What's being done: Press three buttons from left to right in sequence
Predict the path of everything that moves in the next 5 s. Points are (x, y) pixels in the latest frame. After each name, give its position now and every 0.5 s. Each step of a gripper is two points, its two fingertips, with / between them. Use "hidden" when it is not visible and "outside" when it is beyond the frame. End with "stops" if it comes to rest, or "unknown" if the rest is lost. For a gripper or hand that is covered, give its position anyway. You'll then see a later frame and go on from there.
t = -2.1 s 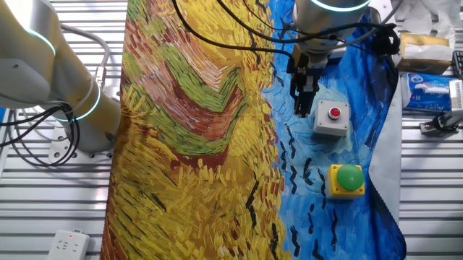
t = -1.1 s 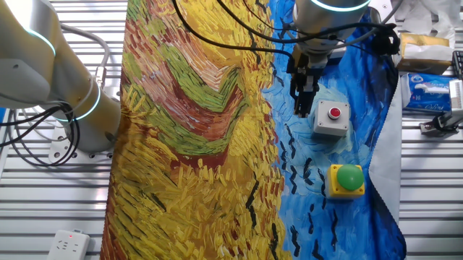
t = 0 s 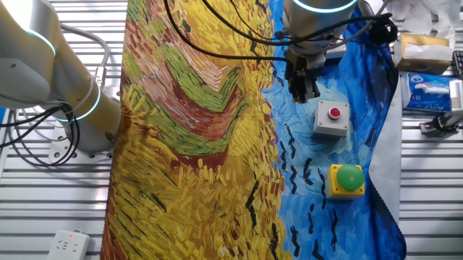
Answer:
gripper: (293, 90)/(297, 103) (295, 97)/(295, 97) (296, 99)/(296, 99) (299, 122)/(299, 122) (328, 148)/(328, 148) (341, 156)/(341, 156) (345, 164)/(345, 164) stops

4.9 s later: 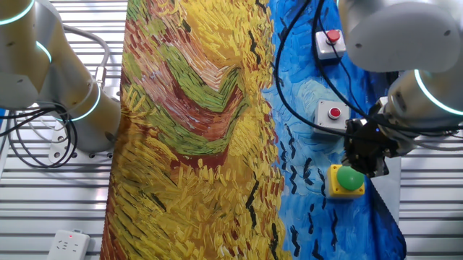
gripper: (345, 163)/(345, 163) (344, 163)/(344, 163) (346, 163)/(346, 163) (346, 164)/(346, 164) (343, 171)/(343, 171) (352, 180)/(352, 180) (352, 179)/(352, 179) (353, 180)/(353, 180) (355, 175)/(355, 175) (354, 177)/(354, 177) (359, 172)/(359, 172)

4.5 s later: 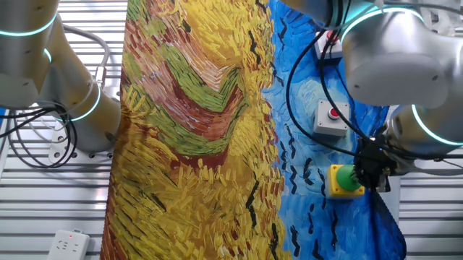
gripper: (354, 177)/(354, 177) (359, 172)/(359, 172) (360, 166)/(360, 166) (362, 154)/(362, 154) (362, 150)/(362, 150) (368, 142)/(368, 142) (369, 138)/(369, 138) (367, 143)/(367, 143) (373, 157)/(373, 157) (391, 164)/(391, 164) (387, 164)/(387, 164)

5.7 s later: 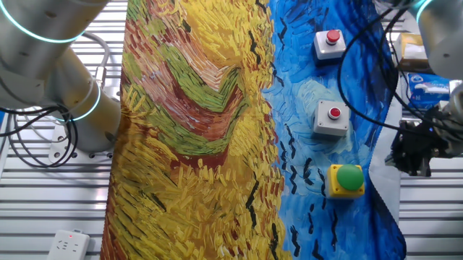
gripper: (387, 162)/(387, 162) (374, 154)/(374, 154) (368, 154)/(368, 154) stops

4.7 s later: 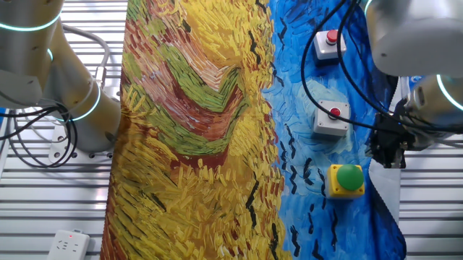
gripper: (368, 154)/(368, 154) (367, 153)/(367, 153) (367, 148)/(367, 148) (355, 146)/(355, 146) (346, 136)/(346, 136) (342, 125)/(342, 125) (342, 119)/(342, 119) (339, 114)/(339, 114) stops

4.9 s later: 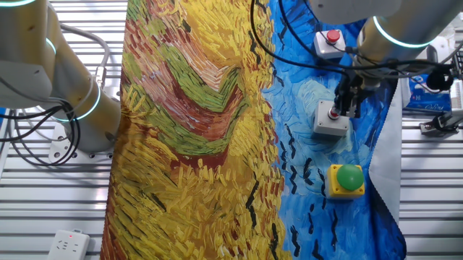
gripper: (335, 112)/(335, 112) (335, 114)/(335, 114) (337, 114)/(337, 114) (339, 115)/(339, 115) (338, 110)/(338, 110) (346, 99)/(346, 99) (341, 94)/(341, 94) stops

